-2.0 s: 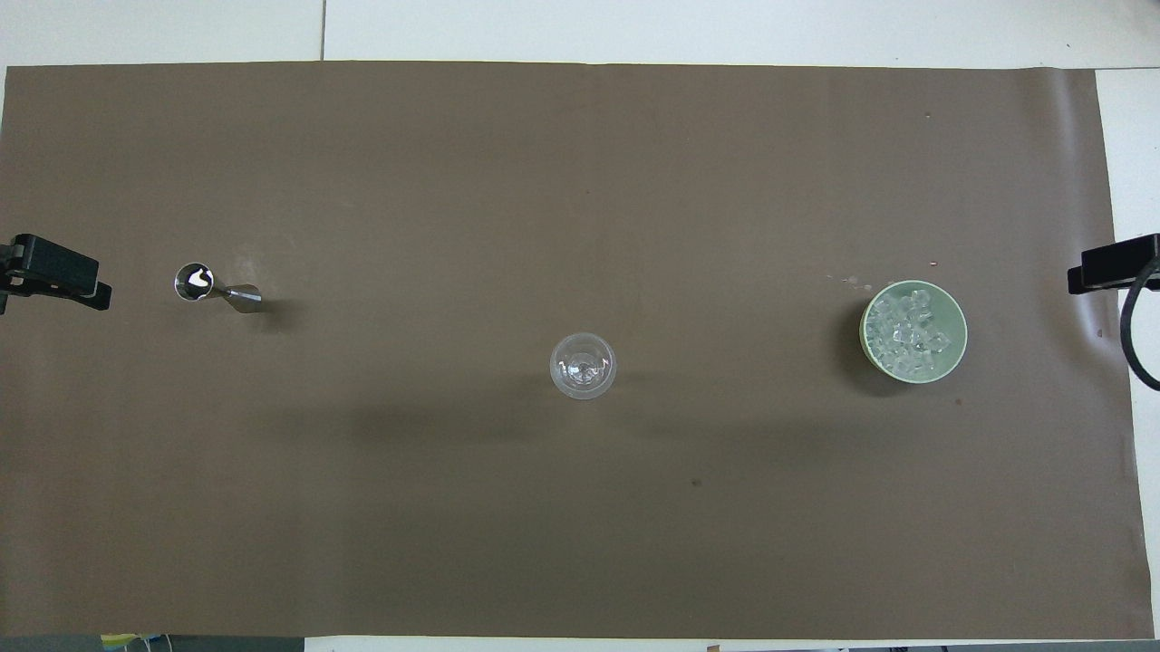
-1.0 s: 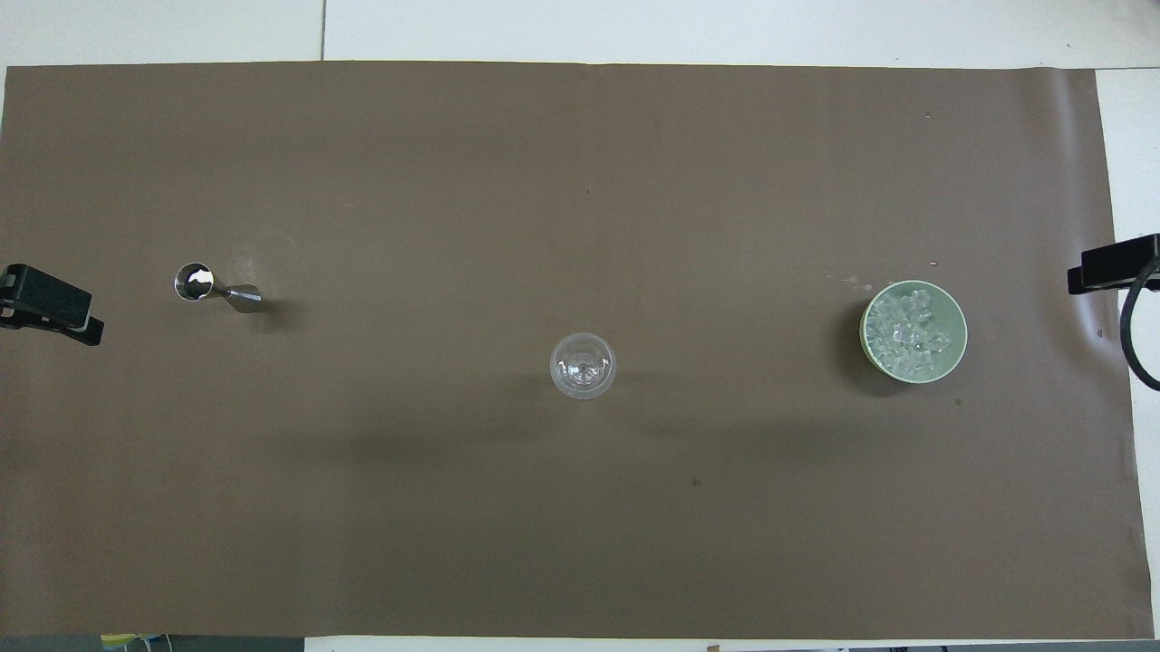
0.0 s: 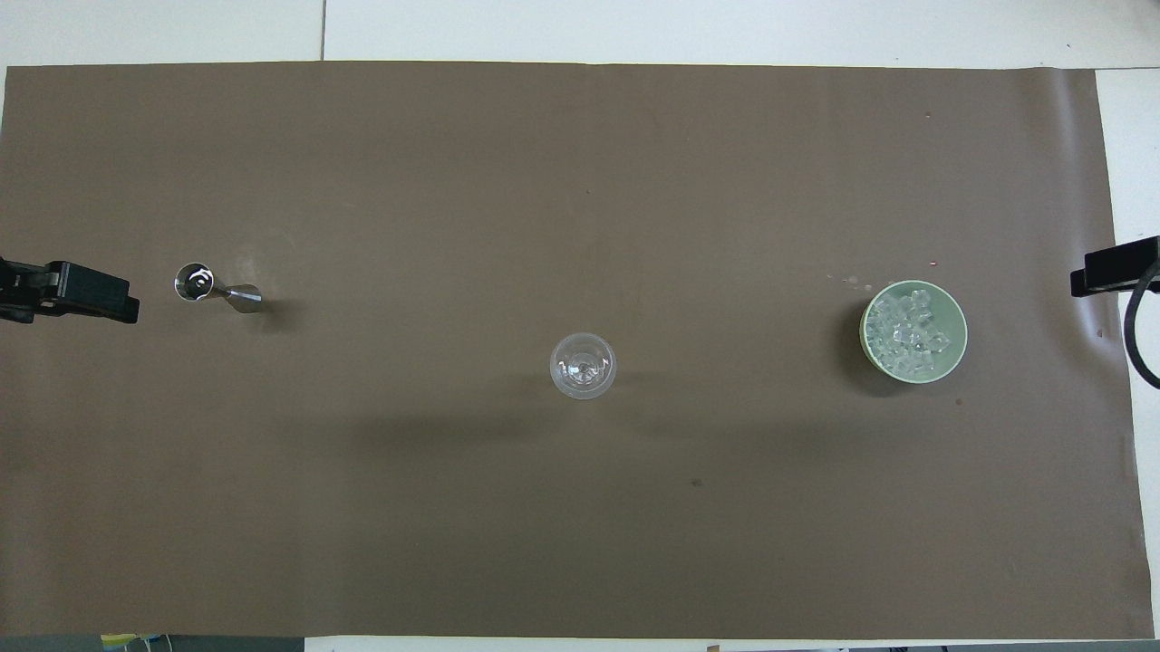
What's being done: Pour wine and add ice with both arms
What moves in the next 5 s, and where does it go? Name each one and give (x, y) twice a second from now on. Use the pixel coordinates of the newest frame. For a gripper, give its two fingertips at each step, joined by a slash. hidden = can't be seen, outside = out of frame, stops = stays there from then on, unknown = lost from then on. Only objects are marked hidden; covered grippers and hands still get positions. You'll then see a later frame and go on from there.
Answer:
robot's left gripper: (127, 311)/(29, 312) (126, 311)/(29, 317) (119, 248)/(51, 306) (110, 197)/(83, 276) (89, 184)/(88, 258) (132, 211)/(135, 273) (153, 229)/(154, 294) (196, 254)/(207, 313) (216, 266)/(229, 325) (218, 265)/(232, 317) (223, 274)/(235, 318)

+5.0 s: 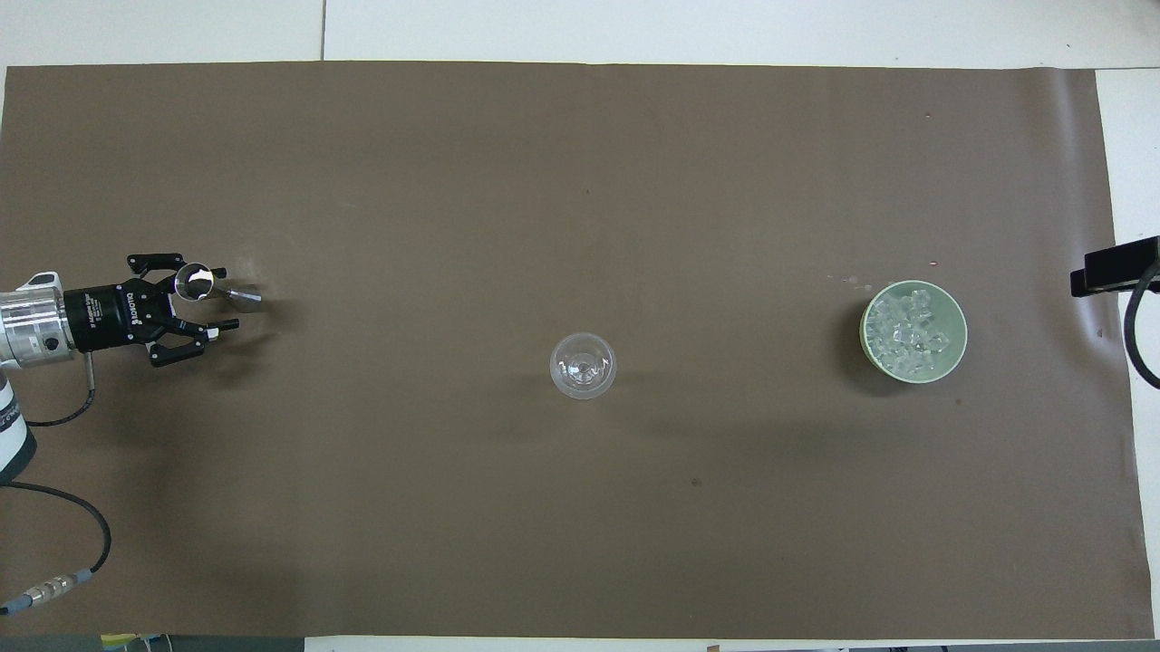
steel jigger: (217, 288) (221, 293) (178, 314) (187, 303) (220, 289) (315, 297) (432, 301) (502, 312) (532, 332) (539, 347) (542, 356)
robot's left gripper: (222, 273)/(235, 319) (232, 287)/(236, 301) (193, 306)/(196, 322) (171, 309)/(172, 327) (245, 283)/(242, 302) (324, 297)/(319, 317) (442, 306)/(439, 325) (487, 311)/(486, 330) (511, 328)/(510, 347) (514, 338)/(512, 356) (511, 340)/(508, 358)

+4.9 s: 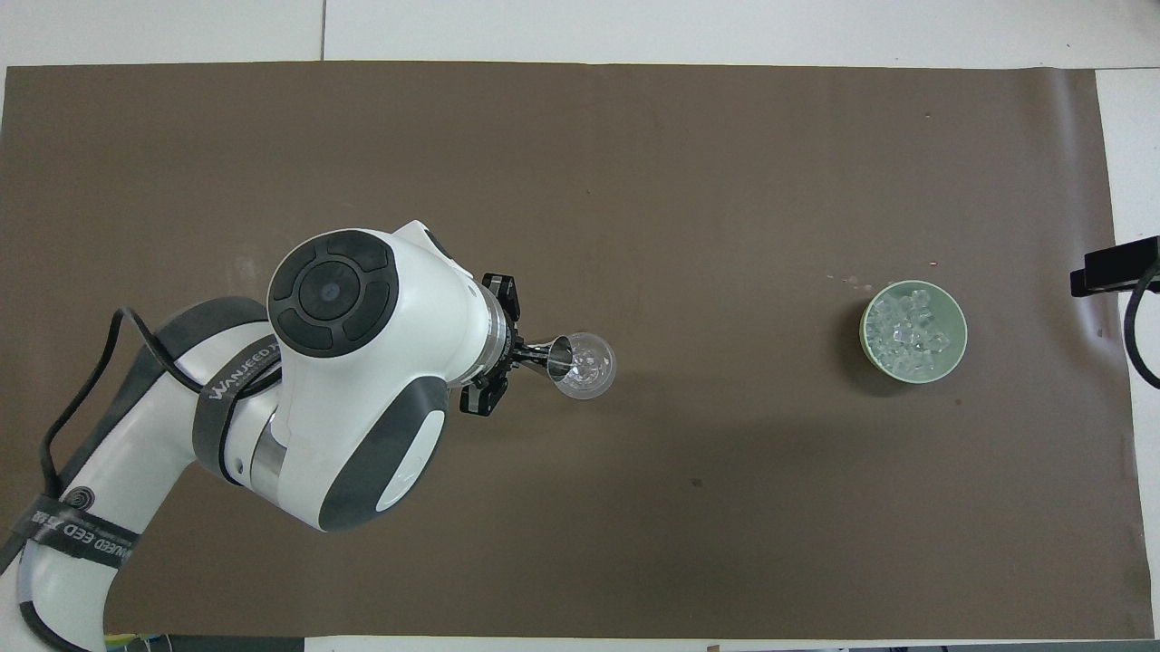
steel jigger: (542, 355) (540, 359) hidden hidden hidden (544, 359) (493, 306) (381, 255) (274, 218) (231, 224) (215, 238)
robot's left gripper: (513, 341)/(510, 359) (509, 338)/(506, 356) (511, 333)/(507, 351) (517, 326)/(512, 344) (519, 325)/(513, 343) (519, 332)/(513, 350) (483, 291)/(480, 311) (360, 242)/(361, 261) (281, 212)/(286, 229) (228, 226)/(234, 240) (222, 235)/(229, 248)
robot's right gripper: outside/(1085, 283) outside/(1085, 283) outside/(1088, 283) (1158, 287)/(1058, 291) (1088, 279)/(1003, 300) (984, 283)/(919, 311) (942, 300)/(892, 329) (929, 316)/(891, 339) stops

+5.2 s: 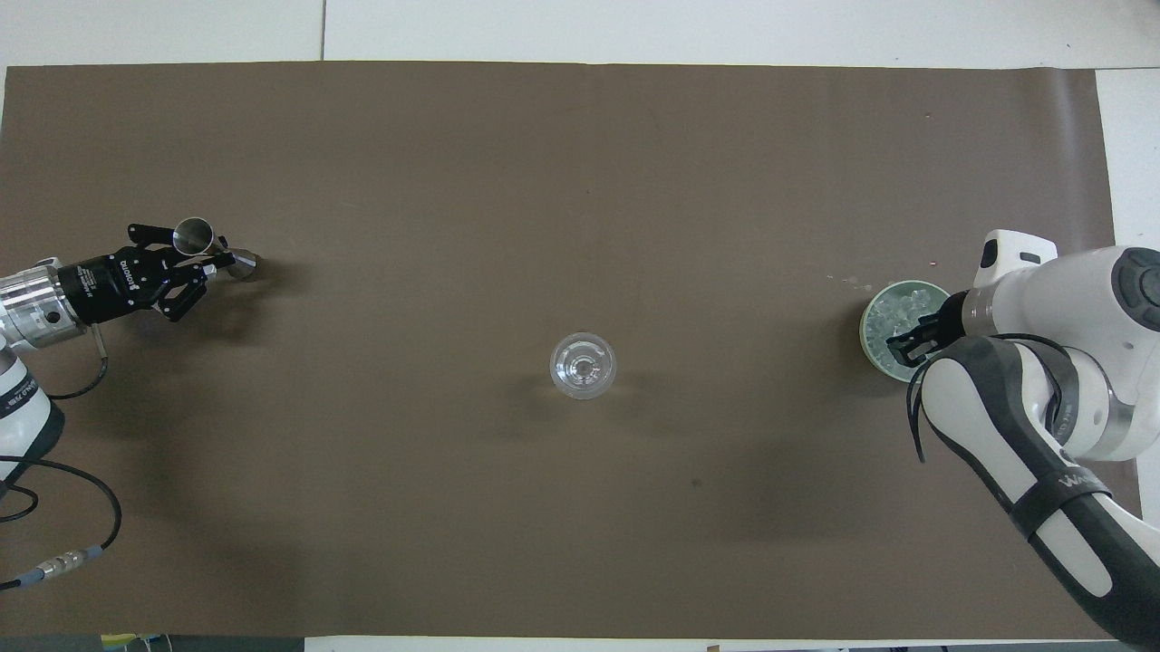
robot's left gripper: (223, 242)/(229, 255) (225, 248)/(234, 266) (196, 240)/(221, 299) (139, 250)/(150, 315) (103, 266)/(79, 320) (42, 244)/outside (80, 232)/outside (86, 247)/outside (91, 300)/outside (93, 291)/outside (100, 281)/outside
robot's right gripper: (924, 323)/(894, 342) (925, 325)/(899, 342) (922, 328)/(899, 344) (915, 330)/(898, 342) (928, 318)/(911, 331) (877, 305)/(852, 317) (646, 345)/(616, 349) (587, 344)/(560, 348) (598, 352)/(571, 355) (604, 361)/(576, 363) (613, 360)/(566, 364)

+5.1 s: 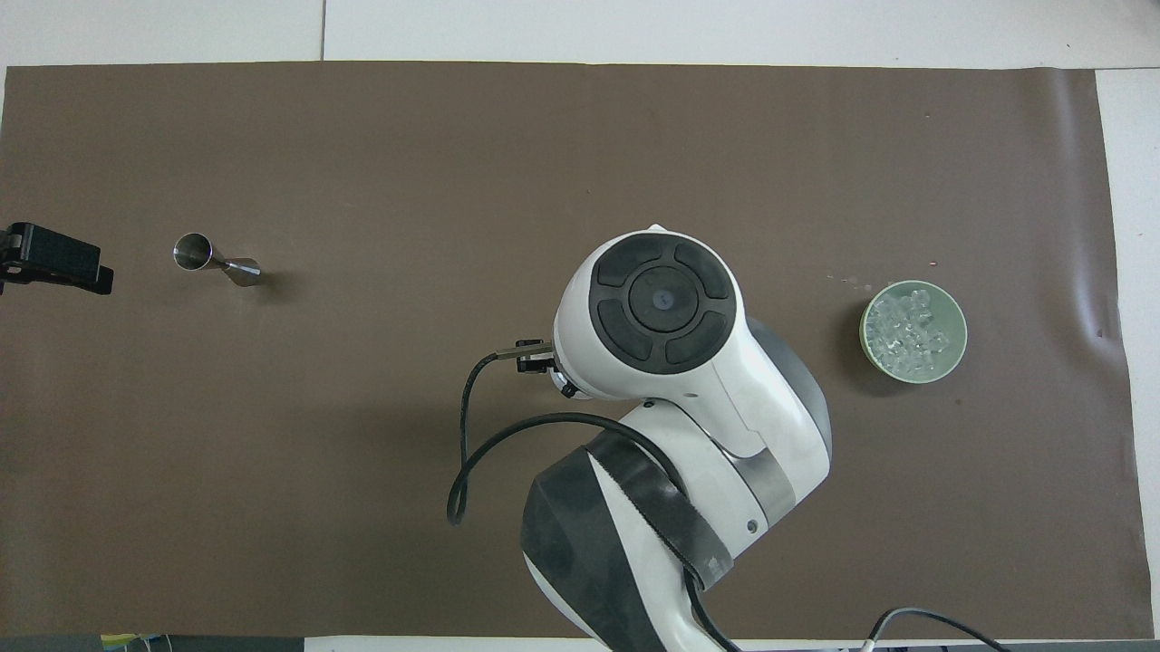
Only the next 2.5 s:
robot's right gripper: (612, 357)/(565, 361) (746, 284)/(661, 279) (1039, 254)/(943, 243) outside/(1068, 291) outside/(1134, 320) outside/(1130, 312)

